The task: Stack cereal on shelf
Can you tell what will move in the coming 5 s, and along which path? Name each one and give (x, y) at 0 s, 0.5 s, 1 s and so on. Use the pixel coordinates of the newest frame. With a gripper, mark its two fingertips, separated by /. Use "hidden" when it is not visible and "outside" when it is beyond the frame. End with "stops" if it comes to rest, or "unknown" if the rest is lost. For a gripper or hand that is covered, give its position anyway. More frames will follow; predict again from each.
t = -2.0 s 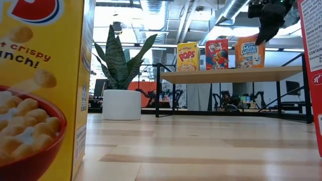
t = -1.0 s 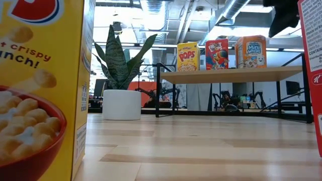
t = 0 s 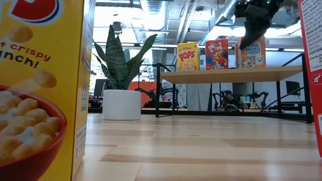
robot's left gripper: (61, 50)/(70, 36) (61, 50)/(70, 36) (61, 50)/(70, 36) (61, 50)/(70, 36) (62, 50)/(71, 35) (62, 50)/(71, 35) (60, 51)/(69, 37) (59, 51)/(67, 35) (59, 37)/(60, 14) (54, 45)/(54, 25) (53, 47)/(56, 28)
robot's right gripper: (240, 49)/(240, 49) (235, 47)/(235, 47) (258, 31)/(258, 31) (275, 39)/(275, 39) (267, 38)/(267, 38) (264, 39)/(264, 39) outside outside outside outside outside

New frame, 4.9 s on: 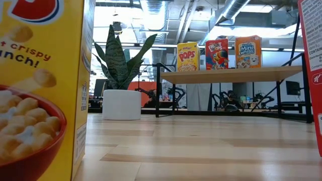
yellow Corn Pops cereal box: (43, 86) (43, 86) (44, 85) (46, 78) (81, 45) (142, 10) (170, 26) (185, 40) (187, 47) (186, 50) (186, 53)
robot's left gripper: (53, 47)/(55, 27) (53, 48)/(56, 28) (53, 48)/(55, 30) (53, 49)/(55, 31) (52, 49)/(55, 31) (56, 48)/(61, 31) (59, 48)/(63, 32) (61, 47)/(66, 32) (60, 49)/(67, 35) stops
robot's right gripper: outside outside/(47, 4) outside outside outside outside (179, 18)/(182, 22) (185, 25)/(187, 28) (188, 37)/(190, 40) (188, 39)/(190, 42) (187, 41)/(190, 45)

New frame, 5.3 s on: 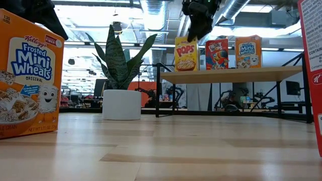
robot's left gripper: (61, 49)/(68, 34) (61, 49)/(68, 34) (60, 50)/(68, 36) (57, 53)/(64, 39) (56, 53)/(63, 40) (56, 53)/(62, 40) (55, 54)/(61, 41) stops
robot's right gripper: (187, 42)/(191, 45) (188, 40)/(191, 44) (189, 29)/(192, 33) outside/(213, 2) outside outside outside outside outside/(306, 19) outside outside

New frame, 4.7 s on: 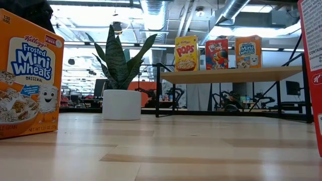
red Froot Loops cereal box: (314, 68) (311, 68) (303, 55) (256, 42) (225, 41) (214, 44) (213, 46) (212, 48) (218, 45) (222, 48) (220, 50)
robot's right gripper: outside outside outside (247, 3)/(246, 13) (216, 20)/(217, 25) (206, 34)/(207, 36) (207, 36)/(209, 38) (206, 35)/(208, 37) (212, 25)/(214, 28) (218, 34)/(219, 37) (216, 38)/(216, 40)

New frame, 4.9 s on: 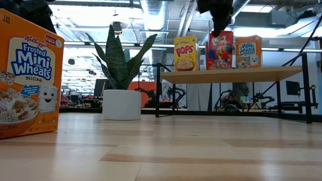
orange Mini-Wheats cereal box: (28, 78) (28, 78) (28, 78) (28, 78) (28, 78) (28, 78) (29, 78) (46, 73) (76, 90) (108, 112) (134, 131)
robot's left gripper: (55, 55)/(62, 44) (54, 56)/(61, 46) (54, 56)/(61, 46) (54, 56)/(61, 46) (54, 56)/(62, 46) (46, 59)/(53, 46) (19, 70)/(10, 48) (28, 91)/(11, 70) (70, 116)/(73, 88) (126, 75)/(134, 40) (87, 51)/(82, 34)
robot's right gripper: (216, 37)/(217, 40) (213, 38)/(214, 41) (212, 38)/(214, 41) (211, 37)/(212, 41) (208, 30)/(209, 34) outside outside outside outside outside outside

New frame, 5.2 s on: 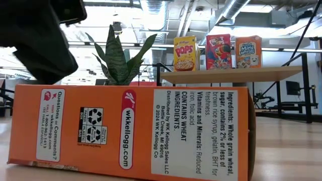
orange Mini-Wheats cereal box: (134, 131) (134, 131) (152, 134) (181, 125) (188, 110) (179, 104) (175, 116) (171, 128) (222, 135) (234, 136) (238, 133)
robot's left gripper: (74, 57)/(72, 53) (86, 55)/(86, 55) (92, 79)/(92, 79) (121, 108)/(121, 108) (118, 122)/(118, 122) (109, 129)/(109, 129) (83, 146)/(83, 146) (103, 130)/(103, 130) (130, 92)/(130, 92) (123, 103)/(123, 103) (127, 97)/(127, 97)
robot's right gripper: outside outside outside outside outside outside outside outside outside/(230, 2) outside outside

